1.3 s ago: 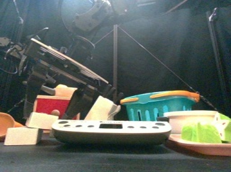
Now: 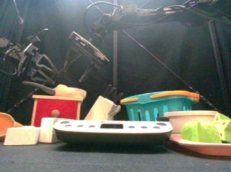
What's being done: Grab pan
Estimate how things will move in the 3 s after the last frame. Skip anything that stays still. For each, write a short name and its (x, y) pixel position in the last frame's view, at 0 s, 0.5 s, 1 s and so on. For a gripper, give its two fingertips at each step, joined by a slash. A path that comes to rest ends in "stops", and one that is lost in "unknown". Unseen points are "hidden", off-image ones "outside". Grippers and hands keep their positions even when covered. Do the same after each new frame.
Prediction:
toy pan with dark handle: (64, 92) (64, 92) (64, 92) (64, 92) (65, 91) (66, 89) (68, 89)
yellow toy food: (62, 89) (62, 89) (62, 89) (62, 89) (63, 89) (68, 86) (71, 85)
robot's left gripper: (54, 79)/(59, 71) (54, 79)/(59, 72) (54, 77)/(60, 69) (55, 75)/(61, 67) stops
robot's right gripper: (67, 65)/(84, 76) (77, 76)/(93, 83) (80, 85)/(96, 90) (79, 89)/(95, 95) (81, 91)/(92, 94) (86, 92)/(88, 93) (87, 90)/(90, 91)

